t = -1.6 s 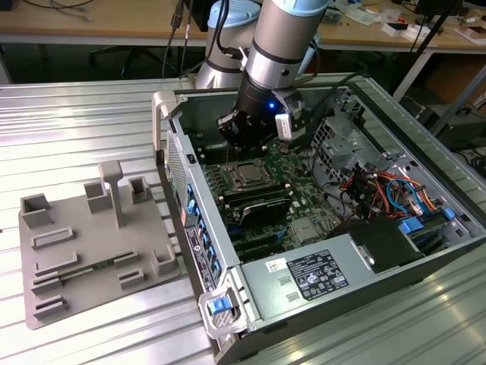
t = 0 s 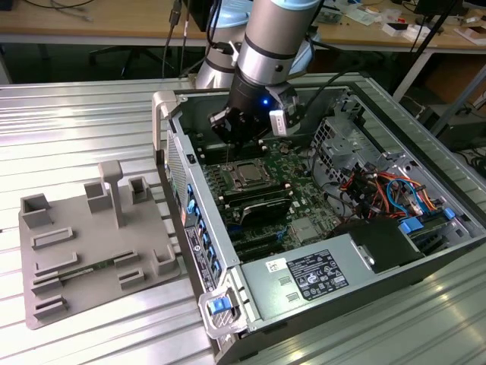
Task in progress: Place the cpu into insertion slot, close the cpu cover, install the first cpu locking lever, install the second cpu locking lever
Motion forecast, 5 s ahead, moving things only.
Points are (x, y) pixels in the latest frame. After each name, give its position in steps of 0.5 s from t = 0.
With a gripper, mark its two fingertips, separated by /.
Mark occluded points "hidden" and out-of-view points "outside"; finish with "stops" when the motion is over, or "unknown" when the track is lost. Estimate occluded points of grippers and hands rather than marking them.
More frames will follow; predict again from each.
metal CPU locking lever: (228, 151) (228, 151) (228, 151) (228, 151) (228, 151) (228, 151) (231, 152) (235, 153) (240, 154) stops
gripper: (235, 153)/(234, 154) (232, 152)/(232, 152) (231, 151)/(230, 151) (226, 150)/(226, 150) (223, 144)/(223, 144) (223, 143)/(223, 143) (227, 143)/(226, 143) stops

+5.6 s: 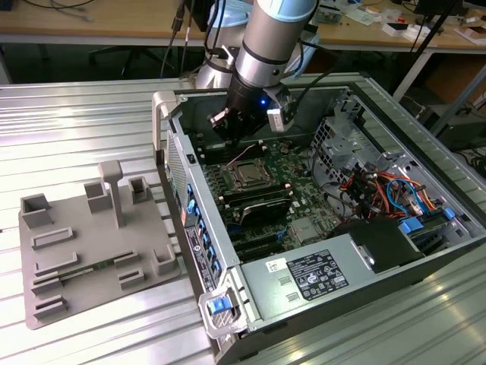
gripper: (231, 149)/(231, 149) (234, 151)/(234, 151) (235, 153)/(234, 153) (238, 155)/(238, 155) (241, 156)/(241, 156) (244, 157)/(244, 157) (246, 157)/(246, 157) (248, 157)/(247, 157) stops

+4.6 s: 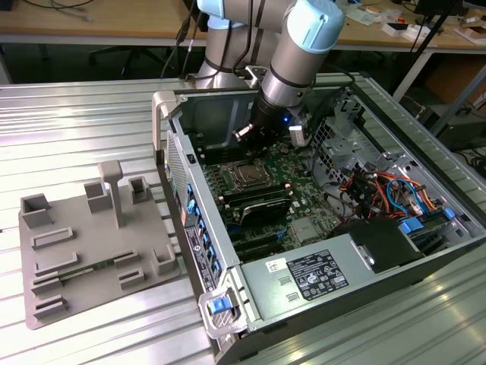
gripper: (249, 159)/(249, 159) (250, 159)/(250, 160) (252, 160)/(251, 160) (252, 160)/(252, 160) (253, 160)/(253, 160) (254, 158)/(253, 158) (251, 157)/(251, 157) (246, 158)/(246, 158) (240, 159)/(240, 159) (235, 159)/(235, 159) (231, 158)/(230, 158)

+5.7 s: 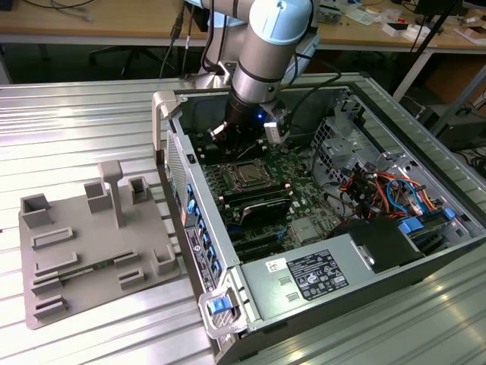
gripper: (230, 158)/(230, 158) (230, 158)/(230, 158) (231, 158)/(231, 158) (234, 158)/(233, 158) (237, 157)/(237, 158) (241, 157)/(240, 157) (244, 157)/(244, 157) (246, 157)/(246, 157) stops

